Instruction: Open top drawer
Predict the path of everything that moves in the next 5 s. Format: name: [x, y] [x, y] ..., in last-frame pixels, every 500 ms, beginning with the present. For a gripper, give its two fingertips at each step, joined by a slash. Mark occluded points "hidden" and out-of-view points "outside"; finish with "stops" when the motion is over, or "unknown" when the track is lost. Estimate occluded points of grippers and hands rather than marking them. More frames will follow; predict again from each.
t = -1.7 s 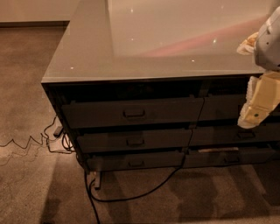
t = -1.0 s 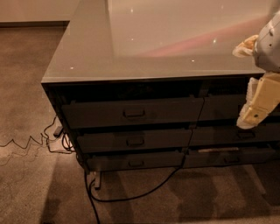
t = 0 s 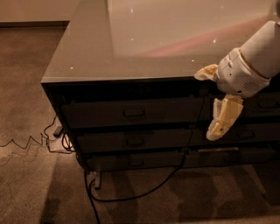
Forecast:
robot gripper: [195, 77]/[209, 138] [189, 83]/[198, 139] [184, 90]/[188, 140] [180, 95]/[180, 141] [177, 98]/[176, 142] [171, 96]/[166, 136] [165, 95]/[156, 131] [165, 96]/[152, 130] [164, 95]/[150, 128] [162, 96]/[148, 129] [161, 97]/[148, 128]

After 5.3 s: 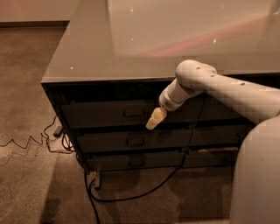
grey drawer: [133, 111] [133, 113] [133, 114] [133, 115] [133, 116] [133, 115] [133, 115] [133, 117] [133, 118] [133, 122] [133, 123]
green chip bag: [135, 90] [135, 92] [135, 94] [134, 95] [134, 96] [134, 95] [134, 95] [134, 97] [134, 98] [134, 102] [134, 104]
robot gripper: [161, 98]/[148, 128] [158, 106]/[151, 122] [156, 110]/[152, 119] [155, 111]/[153, 118] [154, 113]/[153, 117] [157, 100]/[149, 123] [164, 97]/[151, 132] [162, 107]/[154, 128] [160, 116]/[157, 125] [160, 118]/[159, 125] [161, 119]/[160, 125]

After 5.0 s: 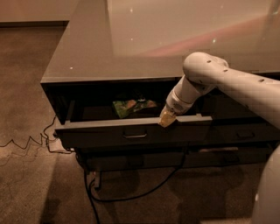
grey drawer: [133, 123] [133, 124] [133, 125] [133, 125] [133, 125] [133, 125] [133, 125] [133, 125] [133, 125] [134, 126] [134, 130]
green chip bag: [134, 104] [134, 105] [134, 106] [134, 106] [134, 106] [134, 106] [134, 106] [134, 106] [134, 106] [134, 107] [134, 112]
robot gripper: [161, 119]/[160, 125] [164, 121]/[164, 126] [166, 123]/[166, 127] [166, 119]/[165, 131] [167, 115]/[163, 135] [171, 105]/[165, 145] [171, 105]/[167, 150] [166, 113]/[167, 158] [162, 119]/[164, 162] [162, 122]/[162, 151] [162, 131]/[163, 145]

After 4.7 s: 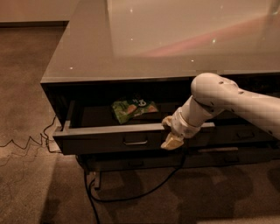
grey drawer: [134, 127] [134, 132] [135, 136] [135, 138] stops
green chip bag: [134, 108] [135, 114] [135, 118] [136, 121] stops
robot gripper: [162, 124]/[162, 147] [162, 134]/[164, 144] [164, 140]/[165, 145] [165, 147]/[166, 151] [164, 159]/[166, 165] [168, 160]/[169, 166] [165, 145]/[171, 180] [163, 129]/[172, 197] [161, 122]/[171, 190] [159, 120]/[167, 175] [154, 126]/[157, 151]

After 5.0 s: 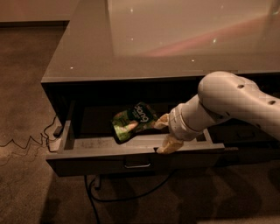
grey drawer: [135, 139] [135, 139] [135, 139] [135, 139] [135, 140] [136, 142] [136, 142] [136, 142] [136, 144] [136, 147] [136, 149]
green chip bag: [136, 121] [136, 121] [136, 121] [136, 121] [136, 123] [136, 126] [136, 126] [136, 126] [136, 128] [136, 132] [136, 135]
robot gripper: [154, 126]/[157, 151] [156, 133]/[158, 142] [160, 139]/[161, 143] [161, 139]/[162, 143] [162, 142]/[163, 146] [162, 144]/[163, 148] [161, 143]/[163, 147] [159, 142]/[160, 146] [159, 147]/[161, 151] [161, 152]/[163, 156] [163, 156]/[164, 159]

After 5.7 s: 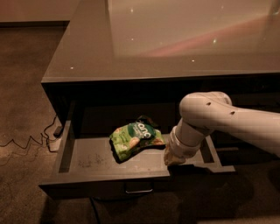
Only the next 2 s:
grey drawer: [136, 152] [137, 154] [137, 154] [138, 163] [138, 169]
green chip bag: [136, 138] [136, 140] [136, 141] [137, 152] [137, 159]
robot gripper: [164, 160]/[166, 164] [165, 161]/[167, 165] [165, 162]/[167, 166] [164, 144]/[175, 183] [164, 138]/[177, 189]

